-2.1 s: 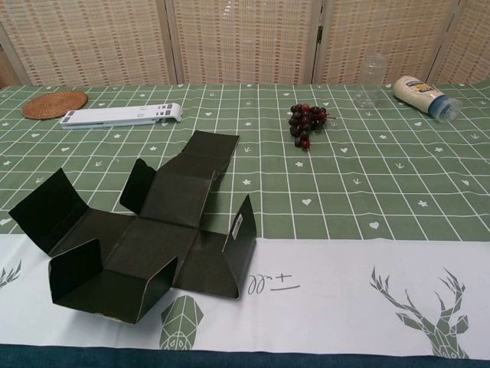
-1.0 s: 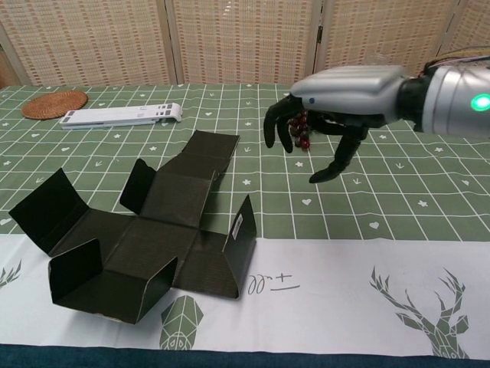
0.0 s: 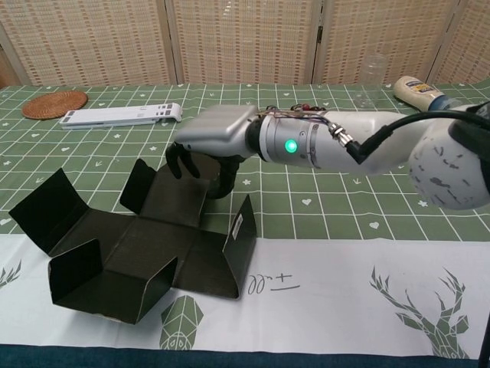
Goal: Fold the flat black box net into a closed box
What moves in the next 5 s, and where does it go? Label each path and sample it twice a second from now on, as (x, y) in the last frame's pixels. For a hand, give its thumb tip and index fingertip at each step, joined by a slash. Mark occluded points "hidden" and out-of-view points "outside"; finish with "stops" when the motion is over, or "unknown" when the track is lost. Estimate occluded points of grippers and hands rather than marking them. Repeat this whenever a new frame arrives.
black cardboard box: (145, 234) (154, 218) (173, 205) (174, 205) (174, 205) (174, 205) (174, 205) (172, 206) (175, 203) (176, 203) (182, 203)
left robot hand: outside outside outside outside outside outside outside outside outside (66, 219)/(98, 136) (93, 220)/(121, 133)
right robot hand: (205, 195)/(198, 177) (217, 196)/(207, 189) (245, 199)/(219, 171) (268, 195)/(228, 150) (279, 196)/(234, 151) (280, 202)/(237, 158) (277, 204)/(232, 163) (273, 204)/(233, 164) (272, 200)/(236, 158) (271, 201)/(237, 157) (269, 200)/(234, 155)

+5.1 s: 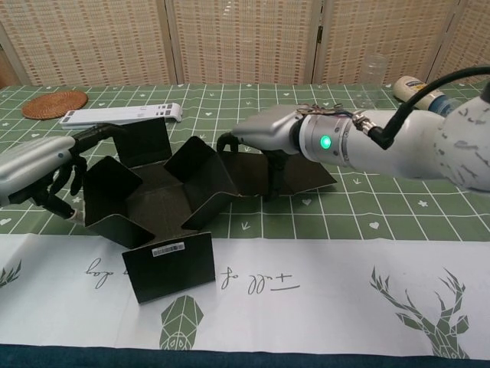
black cardboard box: (183, 203) (191, 200) (190, 205) (189, 207) (190, 206) (186, 205) (183, 203) (181, 199) (178, 191) (160, 171) (131, 139)
left robot hand: (100, 220)/(126, 132) (133, 211)/(138, 132) (143, 223)/(149, 154) (149, 227)/(156, 162) (157, 232)/(160, 164) (162, 230)/(164, 168) (165, 228)/(166, 172) (165, 227)/(165, 172) (160, 221)/(161, 165) (133, 195)/(138, 145) (95, 150)/(105, 115)
right robot hand: (269, 199)/(234, 154) (253, 188)/(206, 148) (247, 183)/(189, 150) (244, 180)/(180, 151) (241, 178)/(174, 151) (231, 172)/(181, 156) (221, 168)/(190, 163) (220, 168)/(178, 152) (222, 159)/(165, 119) (249, 133)/(193, 72) (284, 125)/(227, 39)

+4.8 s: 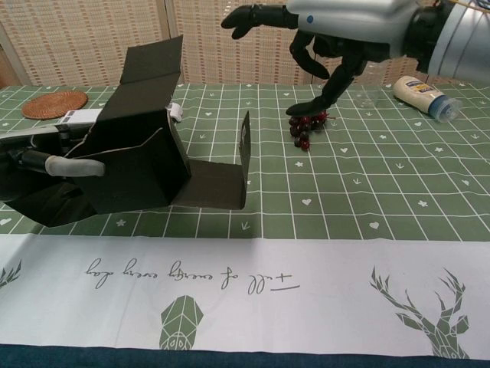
black cardboard box: (138, 151) (121, 121) (120, 119) (126, 142) (134, 172) (142, 193) (144, 198) (145, 198) (147, 195) (150, 196) (153, 197)
left robot hand: (103, 169)/(111, 127) (82, 120)/(95, 98) (79, 124)/(95, 96) (88, 160)/(107, 119) (106, 207)/(126, 149) (119, 236)/(139, 169) (125, 243)/(144, 173) (129, 244)/(148, 173) (130, 243)/(150, 172) (132, 241)/(151, 171) (133, 239)/(153, 170)
right robot hand: (287, 112)/(234, 38) (279, 145)/(217, 42) (244, 141)/(163, 17) (216, 156)/(126, 44) (204, 193)/(118, 104) (194, 220)/(104, 149) (189, 228)/(102, 174) (189, 232)/(108, 188) (190, 235)/(118, 197) (192, 238)/(129, 202) (194, 242)/(143, 210)

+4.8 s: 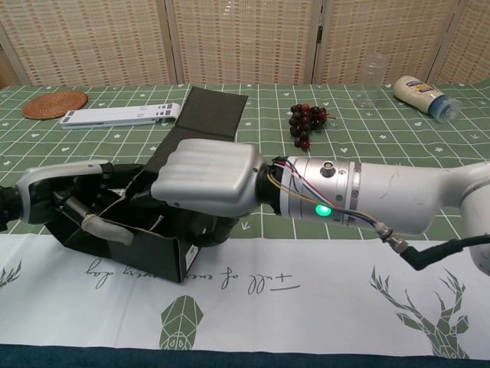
black cardboard box: (152, 198) (154, 197) (157, 194) (160, 197) (165, 199) (169, 198) (161, 196) (153, 195) (153, 195) (153, 195) (148, 196)
left robot hand: (132, 239)/(152, 170) (135, 238)/(153, 170) (136, 236)/(154, 169) (137, 233)/(154, 166) (126, 224)/(151, 155) (100, 205)/(131, 134) (77, 192)/(108, 120) (63, 187)/(97, 116) (65, 189)/(102, 116) (56, 188)/(96, 115) (43, 184)/(85, 111)
right robot hand: (194, 241)/(138, 207) (194, 242)/(151, 214) (197, 239)/(162, 213) (212, 229)/(145, 187) (242, 221)/(172, 158) (271, 224)/(229, 162) (254, 212)/(229, 159) (236, 201)/(217, 150) (237, 227)/(227, 175) (211, 239)/(212, 182) (194, 244)/(203, 187)

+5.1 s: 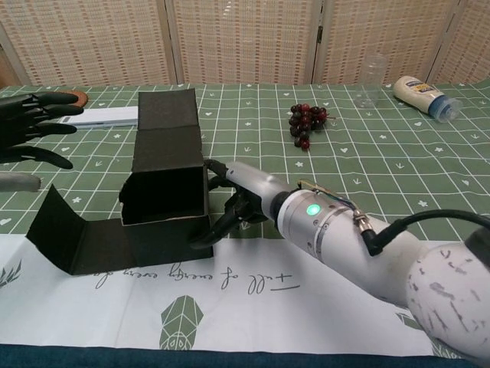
black cardboard box: (146, 196) (155, 173) (178, 124) (189, 110) (183, 128) (192, 144) (192, 161) (191, 170) (187, 178) (186, 188) (189, 191)
left robot hand: (41, 183)/(83, 110) (23, 161)/(47, 84) (20, 150)/(12, 56) (51, 150)/(40, 55) (78, 152)/(87, 51) (107, 156)/(125, 63) (128, 182)/(148, 114) (138, 197)/(157, 139) (141, 215)/(159, 169) (146, 239)/(165, 203) (153, 249)/(169, 211)
right robot hand: (191, 245)/(201, 189) (195, 222)/(210, 171) (219, 174)/(244, 133) (229, 164)/(258, 127) (221, 183)/(249, 141) (219, 200)/(241, 150) (216, 219)/(233, 165) (213, 226)/(228, 173) (211, 234)/(223, 180) (214, 247)/(220, 187) (218, 253)/(222, 189)

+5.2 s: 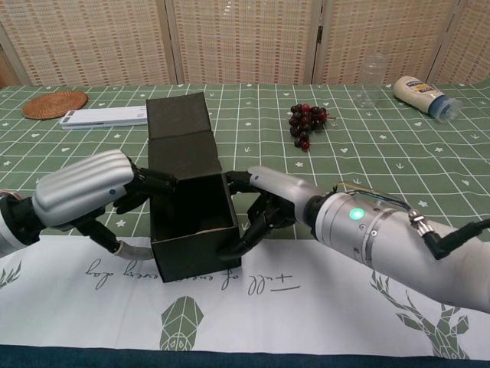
black cardboard box: (190, 192) (187, 194) (187, 194) (187, 194) (193, 186) (200, 177) (206, 171) (207, 176) (207, 182) stops
left robot hand: (155, 253)/(170, 215) (161, 263)/(170, 228) (162, 264)/(171, 229) (162, 266)/(171, 230) (161, 257)/(184, 211) (144, 232)/(175, 162) (118, 200)/(146, 100) (94, 179)/(95, 94) (92, 187)/(95, 103) (116, 230)/(123, 154) (152, 245)/(152, 177)
right robot hand: (219, 255)/(222, 190) (220, 259)/(220, 192) (220, 260)/(221, 191) (220, 259)/(221, 191) (223, 249)/(228, 184) (224, 238)/(234, 178) (224, 229)/(238, 175) (236, 234)/(245, 168) (271, 200)/(275, 130) (301, 110)/(305, 45) (309, 113)/(312, 50)

